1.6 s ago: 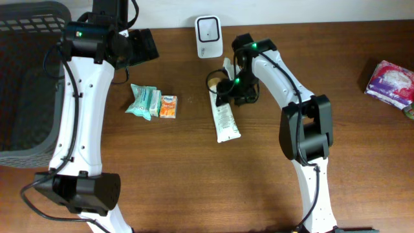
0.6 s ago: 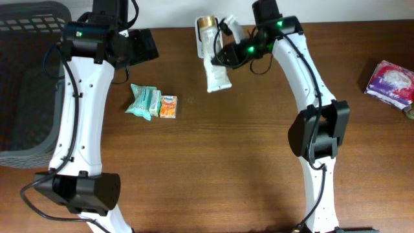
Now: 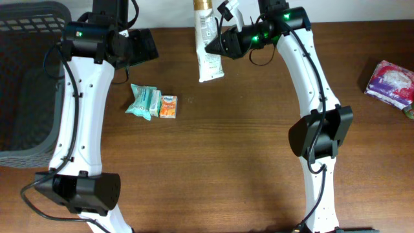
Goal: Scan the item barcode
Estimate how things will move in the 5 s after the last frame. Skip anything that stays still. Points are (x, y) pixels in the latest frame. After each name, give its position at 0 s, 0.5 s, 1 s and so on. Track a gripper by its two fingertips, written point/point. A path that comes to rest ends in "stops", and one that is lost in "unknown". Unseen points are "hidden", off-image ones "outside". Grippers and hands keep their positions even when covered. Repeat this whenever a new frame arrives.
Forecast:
white tube with gold cap: (207, 40) (221, 34) (235, 28) (231, 30) (224, 34) (313, 24) (362, 79) stops
small orange tissue pack: (168, 107) (168, 107) (168, 107) (168, 107) (168, 107) (168, 107) (168, 107) (168, 107) (168, 107) (167, 107) (187, 92)
robot's right gripper: (208, 49)/(208, 49) (228, 50)/(228, 49) (245, 27)/(245, 27) (226, 36)/(226, 35) (230, 39)/(230, 39) (328, 52)/(328, 52) (352, 69)/(373, 77) (219, 76)/(243, 79) (167, 99)/(186, 107) (166, 107)/(175, 112) (199, 104)/(199, 104)

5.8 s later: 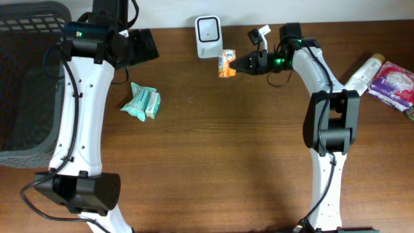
small orange tissue pack: (227, 63) (218, 57) (219, 59) hidden hidden hidden hidden hidden hidden (386, 116) (386, 116)
robot's left gripper: (114, 62)/(149, 50) (114, 62)/(149, 50) (114, 62)/(149, 50) (114, 62)/(149, 50) (114, 62)/(149, 50) (114, 62)/(149, 50) (114, 62)/(149, 50) (114, 62)/(149, 50) (114, 62)/(149, 50) (124, 61)/(155, 50) (144, 98)/(161, 97)
robot's right gripper: (230, 65)/(230, 65) (222, 56)/(222, 56) (222, 60)/(222, 60) (233, 34)/(233, 34) (219, 28)/(219, 28) (357, 67)/(357, 67) (382, 97)/(397, 104) (279, 66)/(301, 77) (212, 71)/(238, 78) (219, 69)/(246, 76) (219, 69)/(246, 76)

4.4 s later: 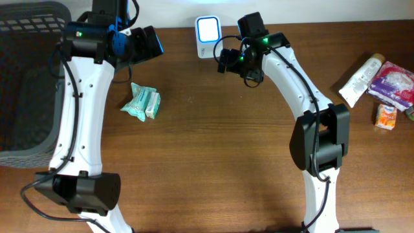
small teal tissue pack: (153, 105) (153, 105) (167, 110) (167, 109) (167, 109) (166, 110) (183, 102) (193, 112) (199, 116) stops
robot's left gripper: (122, 60)/(155, 47) (144, 97)/(160, 95) (173, 111)/(188, 108) (122, 78)/(153, 75) (112, 87)/(143, 84) stops
robot's right gripper: (219, 69)/(246, 76) (219, 69)/(246, 76) (219, 69)/(246, 76) (217, 63)/(243, 70) (169, 98)/(187, 101) (168, 110)/(181, 114) (185, 106)/(185, 106) (217, 96)/(219, 98) (188, 116)/(201, 107) (208, 103)/(219, 100) (197, 115)/(209, 110)

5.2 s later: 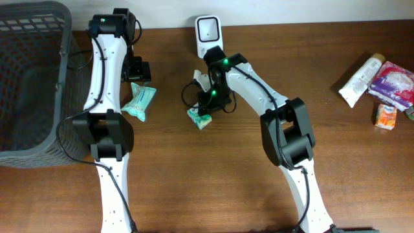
small teal tissue pack: (200, 116) (215, 78) (214, 67) (221, 66) (225, 73) hidden hidden (374, 100) (372, 105) stops
robot's left gripper: (112, 87)/(143, 84) (112, 87)/(143, 84) (112, 87)/(143, 84) (112, 87)/(143, 84) (112, 87)/(143, 84) (112, 87)/(143, 84) (112, 87)/(143, 84) (112, 87)/(143, 84) (112, 87)/(143, 84) (112, 81)/(142, 78) (125, 85)/(155, 80)
robot's right gripper: (200, 116)/(204, 115) (218, 79)/(218, 79) (218, 65)/(218, 65) (222, 64)/(222, 64) (224, 44)/(224, 44) (209, 27)/(209, 27) (317, 41)/(318, 41) (376, 99)/(376, 99) (348, 70)/(373, 90) (312, 61)/(334, 81) (312, 61)/(334, 81)

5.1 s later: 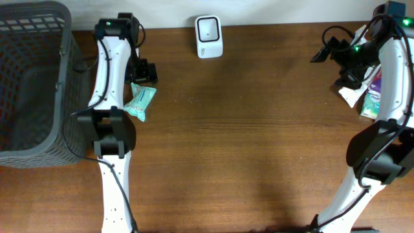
mint green wipes pouch: (138, 102) (177, 106) (228, 110) (228, 110) (228, 110) hidden (230, 115) (230, 115) hidden hidden hidden
robot's left gripper: (122, 90)/(152, 86) (171, 106)/(189, 104) (175, 85)/(197, 81) (130, 78)/(159, 72) (125, 78)/(153, 72) stops
robot's right gripper: (312, 61)/(334, 81) (312, 61)/(334, 81) (312, 61)/(334, 81) (249, 92)/(277, 88) (213, 126)/(233, 108) (230, 120)/(239, 112) (230, 111)/(243, 104) (227, 123)/(237, 117) (233, 114)/(241, 113) (214, 123)/(230, 111) (230, 125)/(239, 119)

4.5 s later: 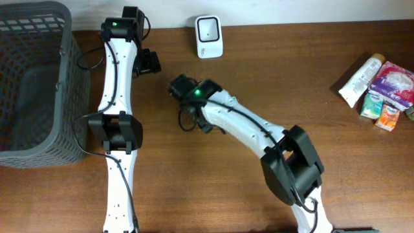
mint green wipes pouch: hidden hidden (231, 99) (229, 117) (220, 131) (229, 128) (241, 121) (244, 119) (244, 118) (244, 118) (234, 111)
robot's right gripper: (214, 123)/(230, 111) (230, 125)/(239, 119) (230, 105)/(233, 106) (261, 114)/(269, 119) (204, 130)/(219, 119) (209, 139)/(220, 130) (224, 125)/(234, 116) (243, 121)/(247, 118) (231, 110)/(234, 111) (251, 104)/(270, 107) (234, 112)/(241, 114)

